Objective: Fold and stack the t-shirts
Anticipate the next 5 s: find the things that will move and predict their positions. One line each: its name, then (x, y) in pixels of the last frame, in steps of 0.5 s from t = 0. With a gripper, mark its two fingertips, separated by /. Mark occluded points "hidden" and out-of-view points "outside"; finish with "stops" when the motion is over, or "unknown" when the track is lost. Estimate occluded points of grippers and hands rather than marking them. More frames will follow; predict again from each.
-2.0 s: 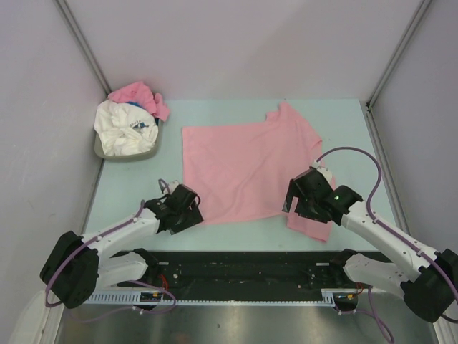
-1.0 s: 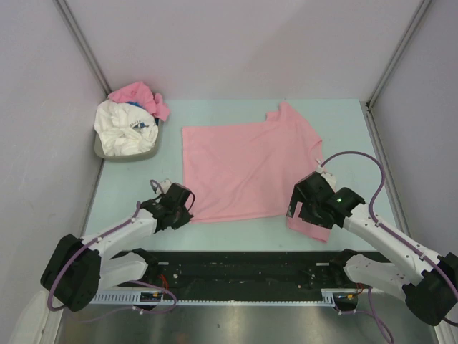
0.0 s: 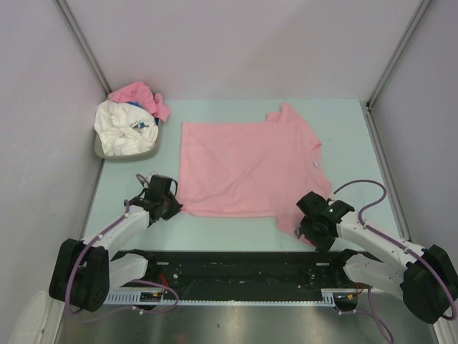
pink t-shirt: (255, 170) (255, 170) (255, 170) (255, 170) (255, 169) (254, 162) (253, 154) stops
robot's left gripper: (179, 209)/(179, 209) (179, 209)/(179, 209) (178, 210)/(178, 210) (178, 210)/(178, 210) (178, 211)/(178, 211) (175, 192)/(175, 192) (171, 182)/(171, 182) (173, 178)/(173, 178) (177, 175)/(177, 175) (178, 170)/(178, 170) (169, 174)/(185, 160)
robot's right gripper: (300, 237)/(316, 248) (305, 235)/(319, 246) (307, 239)/(318, 249) (309, 240)/(316, 246) (314, 239)/(314, 239) (311, 200)/(311, 200) (333, 186)/(333, 186) (321, 175)/(321, 175) (315, 158)/(315, 158) (305, 155)/(305, 155) (295, 140)/(314, 151)

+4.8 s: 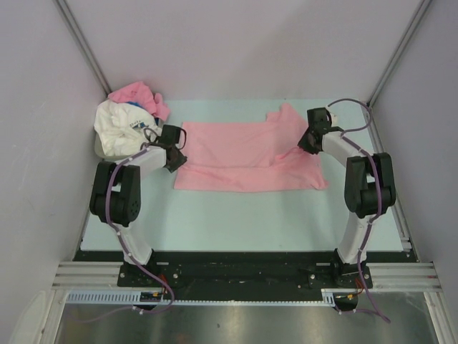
pink t-shirt: (252, 153) (252, 153) (252, 153) (252, 153) (252, 155) (254, 160) (258, 167) stops
robot's left gripper: (176, 168)/(181, 163) (167, 169)/(184, 153) (190, 166)/(209, 156) (194, 172)/(214, 164) (193, 182)/(214, 175) (186, 199)/(206, 191) (182, 208)/(204, 201) (181, 169)/(204, 159) (155, 165)/(176, 150) (156, 171)/(177, 157) (155, 173)/(176, 159)
robot's right gripper: (302, 146)/(306, 149) (288, 132)/(310, 141) (282, 152)/(304, 158) (275, 170)/(297, 175) (273, 174)/(295, 177) (270, 190)/(292, 192) (280, 206)/(304, 209) (227, 203)/(250, 199) (187, 191)/(206, 186) (182, 212)/(200, 202) (186, 247)/(204, 231)

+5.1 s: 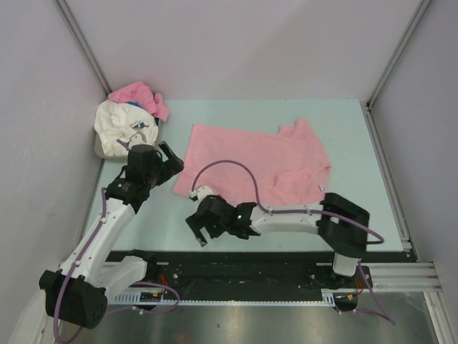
pink t-shirt: (258, 167) (258, 167) (258, 167) (258, 167) (256, 170) (256, 171) (256, 171) (256, 171) (256, 171) (256, 181) (256, 191)
robot's left gripper: (161, 175)/(182, 162) (191, 177)/(210, 169) (196, 187)/(215, 179) (195, 196)/(216, 190) (192, 218)/(212, 211) (189, 208)/(212, 201) (199, 160)/(221, 153) (198, 161)/(219, 155) (197, 174)/(218, 170) (193, 184)/(214, 179) (194, 201)/(217, 196)
robot's right gripper: (197, 236)/(217, 220) (242, 168)/(268, 162) (253, 181)/(279, 176) (259, 182)/(284, 177) (261, 184)/(286, 180) (277, 171)/(302, 174) (287, 158)/(309, 165) (287, 159)/(308, 165) (281, 164)/(303, 167) (279, 178)/(302, 182) (283, 188)/(306, 192)

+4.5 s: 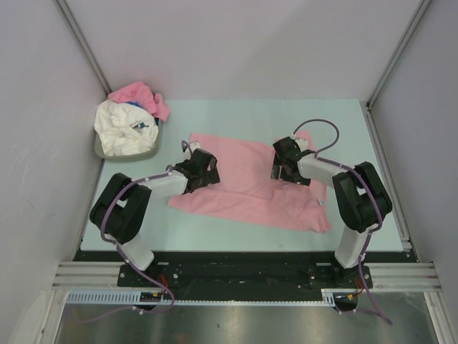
pink t-shirt: (255, 182) (256, 192) stops
robot's left gripper: (193, 185)/(214, 179) (194, 202)/(216, 196) (192, 162)/(215, 155) (184, 157)/(205, 149) (182, 157)/(199, 150) (186, 155)/(197, 150) (191, 153)/(191, 153) stops
robot's right gripper: (279, 178)/(302, 183) (283, 188)/(306, 192) (295, 148)/(317, 156) (289, 141)/(309, 148) (299, 140)/(319, 148) (298, 139)/(318, 148) (299, 139)/(319, 148) (301, 136)/(319, 146) (298, 137)/(311, 144) (295, 140)/(302, 143) (297, 140)/(297, 140)

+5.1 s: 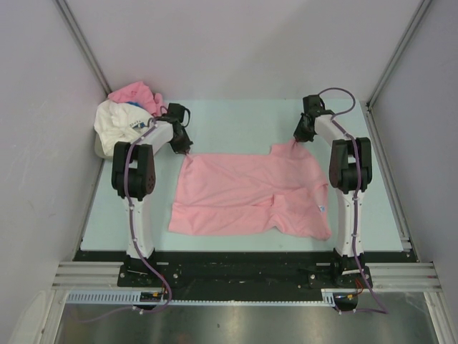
pink t-shirt: (254, 192) (250, 186) (250, 187) (250, 192) (249, 198) (248, 201) stops
robot's left gripper: (186, 153)/(186, 153) (181, 139)/(181, 139) (175, 146)/(175, 146) (172, 164)/(172, 164) (173, 174)/(173, 174) (173, 192)/(173, 192) (162, 187)/(185, 178) (176, 176)/(199, 168) (180, 194)/(203, 188) (175, 196)/(198, 188) (182, 200)/(200, 190)
robot's right gripper: (298, 141)/(298, 141) (304, 126)/(304, 126) (303, 133)/(303, 133) (313, 148)/(313, 148) (314, 166)/(314, 166) (315, 190)/(315, 190) (300, 198)/(325, 207) (273, 194)/(296, 199) (262, 203)/(285, 204) (256, 205)/(280, 203) (257, 206)/(281, 204)

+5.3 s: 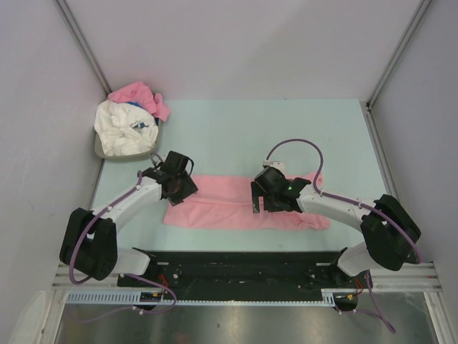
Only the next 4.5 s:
robot's left gripper: (182, 200)/(194, 192) (189, 200)/(189, 200) (186, 195)/(186, 195) (175, 221)/(196, 208) (185, 187)/(206, 175) (188, 181)/(210, 170) (188, 184)/(210, 174) (187, 186)/(209, 176) (185, 178)/(207, 168) (182, 177)/(203, 167)
robot's right gripper: (256, 208)/(280, 206) (257, 208)/(281, 206) (256, 209)/(280, 206) (255, 210)/(279, 207) (279, 178)/(303, 185) (286, 164)/(305, 176) (298, 168)/(316, 181) (298, 158)/(318, 170) (285, 162)/(305, 174) (280, 171)/(299, 183)

